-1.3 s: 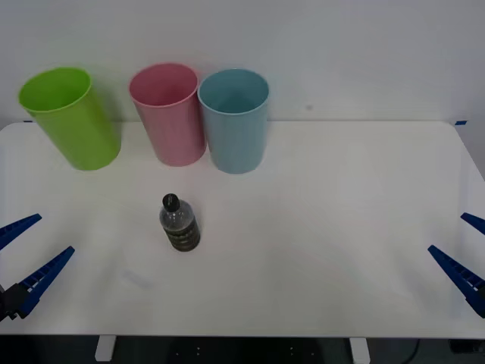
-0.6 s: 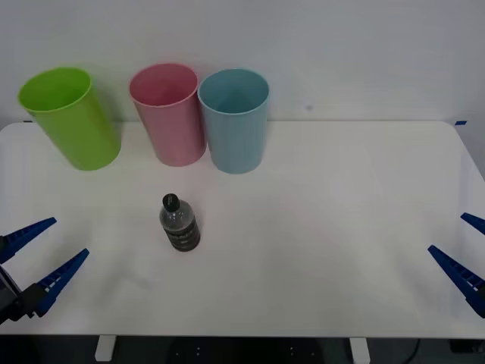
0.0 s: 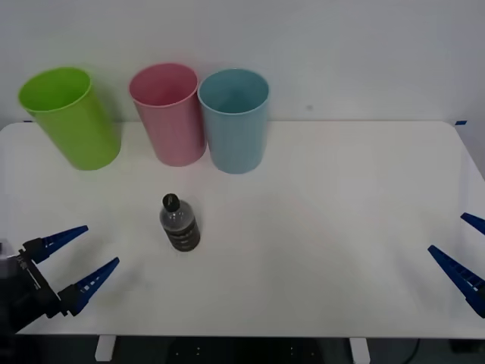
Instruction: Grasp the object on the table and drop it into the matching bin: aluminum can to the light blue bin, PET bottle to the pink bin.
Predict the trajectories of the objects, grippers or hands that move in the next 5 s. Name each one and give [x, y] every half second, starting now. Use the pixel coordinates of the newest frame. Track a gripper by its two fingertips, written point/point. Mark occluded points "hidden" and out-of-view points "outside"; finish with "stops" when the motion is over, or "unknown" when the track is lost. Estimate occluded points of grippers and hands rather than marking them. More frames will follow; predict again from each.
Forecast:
plastic bottle with black cap: [180, 224] [180, 224] [180, 224] [180, 224] [179, 224] [179, 223] [180, 221] [169, 211] [138, 190] [109, 154] [87, 111]
robot's left gripper: [114, 257]/[85, 228] [139, 259]/[109, 229] [162, 250]/[131, 224] [183, 243]/[151, 217] [196, 233]/[166, 209] [201, 230]/[173, 207] [190, 218]/[183, 212] [185, 212]/[179, 208] [149, 186]/[143, 183] [115, 153]/[109, 151] [101, 109]/[95, 107]

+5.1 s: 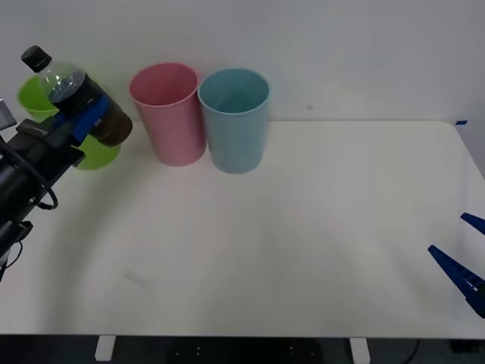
plastic bottle with black cap: [81, 99] [98, 76] [116, 52] [132, 38] [143, 32] [144, 32] hidden hidden hidden hidden hidden
robot's left gripper: [98, 95]/[92, 94] [100, 56]/[93, 55] [123, 40]/[115, 39] [144, 32]/[137, 31] [152, 30]/[145, 29] [161, 30]/[136, 27] [166, 34]/[128, 32] [150, 53]/[114, 50] [126, 88]/[93, 82] [97, 129]/[68, 117] [68, 170]/[38, 151]

